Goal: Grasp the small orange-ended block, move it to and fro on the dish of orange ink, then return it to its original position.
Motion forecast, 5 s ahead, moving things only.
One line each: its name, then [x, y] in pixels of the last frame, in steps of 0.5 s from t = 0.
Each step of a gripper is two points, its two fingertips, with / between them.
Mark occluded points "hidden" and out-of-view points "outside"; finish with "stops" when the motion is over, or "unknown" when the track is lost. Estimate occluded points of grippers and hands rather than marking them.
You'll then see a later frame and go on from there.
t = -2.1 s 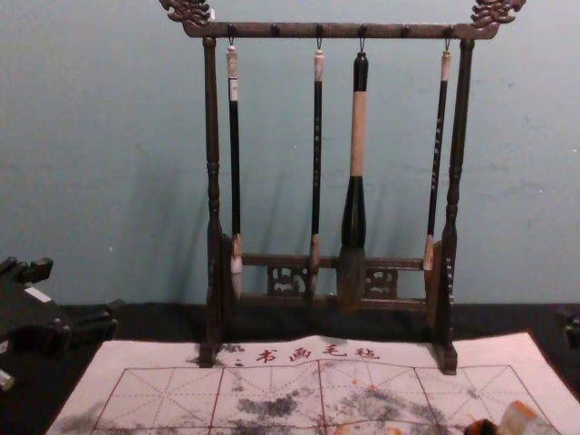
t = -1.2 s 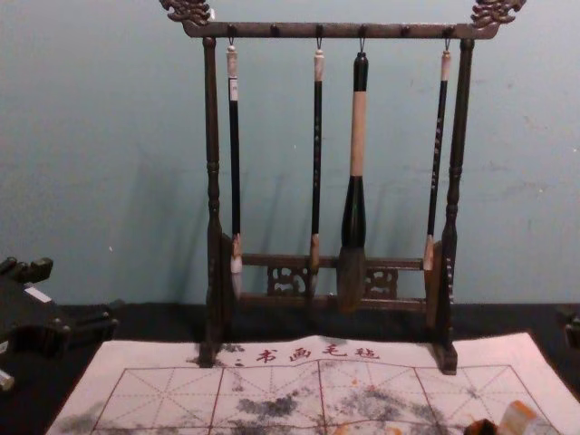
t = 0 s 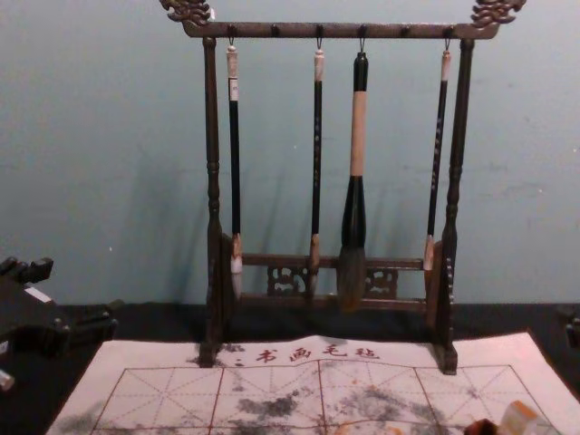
right gripper: [559, 314]/[578, 283] [549, 305]/[578, 275] [519, 351]/[574, 314] [497, 401]/[554, 363] [489, 421]/[542, 386] [485, 433]/[532, 403] [480, 433]/[530, 404] [483, 430]/[520, 407] [490, 427]/[521, 408] [496, 424]/[522, 408] [501, 416]/[522, 402]

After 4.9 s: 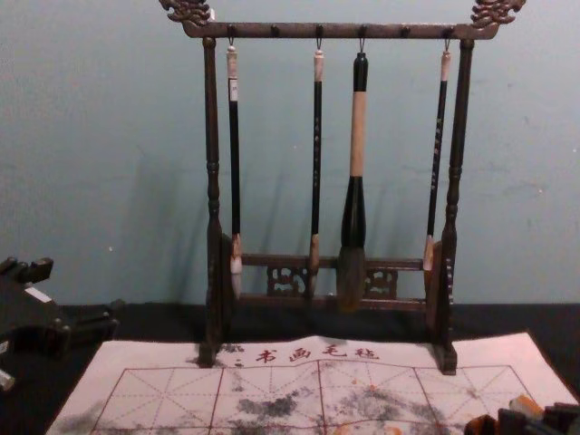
small orange-ended ink block: [516, 422] [509, 404] [488, 351] [445, 382] [418, 420] [395, 431] [386, 430] [378, 429] [372, 429] hidden hidden
right gripper: [501, 422]/[523, 409] [501, 390]/[521, 375] [481, 334]/[501, 320] [434, 366]/[454, 345] [400, 421]/[411, 398] [372, 433]/[382, 430] [364, 433]/[374, 428] [356, 433]/[366, 426] [356, 433]/[366, 426] [368, 433]/[379, 430] [374, 433]/[385, 433]

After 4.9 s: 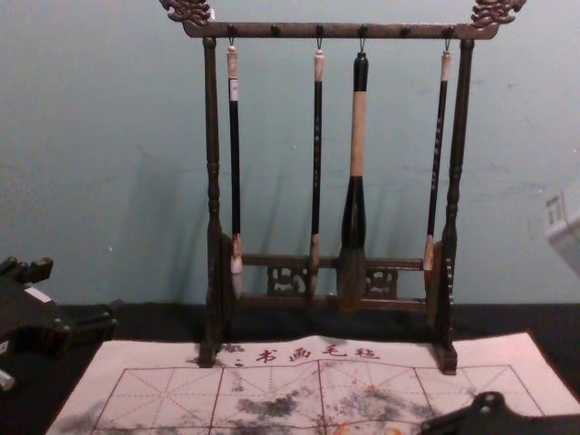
small orange-ended ink block: hidden hidden [391, 431] [404, 430] hidden hidden hidden hidden [416, 429] hidden hidden
right gripper: [378, 433]/[389, 433] [359, 433]/[370, 433] [367, 433]/[377, 431] [382, 433]/[391, 428] [392, 433]/[402, 433] [375, 433]/[386, 433] [368, 433]/[380, 432] [384, 433]/[395, 426] [387, 433]/[397, 425] [370, 433]/[381, 431] [368, 433]/[378, 432]

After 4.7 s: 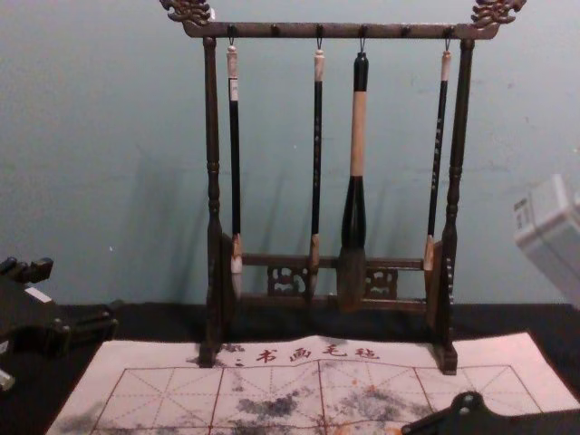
small orange-ended ink block: hidden hidden [403, 430] [426, 415] [455, 396] [511, 377] [511, 399] [500, 407] [493, 417] stops
right gripper: [363, 433]/[374, 433] [371, 433]/[381, 430] [378, 433]/[388, 426] [406, 410]/[418, 396] [439, 379]/[454, 360] [493, 363]/[505, 343] [493, 382]/[505, 362] [482, 392]/[496, 372] [474, 411]/[488, 391] [470, 420]/[486, 401] [470, 420]/[486, 401]

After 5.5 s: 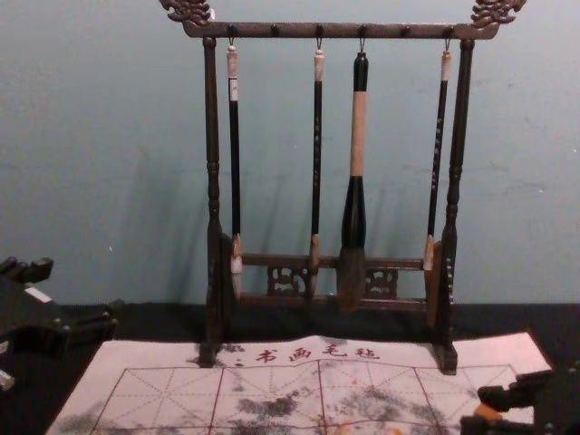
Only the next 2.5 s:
right gripper: [463, 426]/[481, 395] [456, 433]/[488, 385] [459, 399]/[502, 345] [494, 334]/[540, 285] [538, 314]/[578, 275] outside

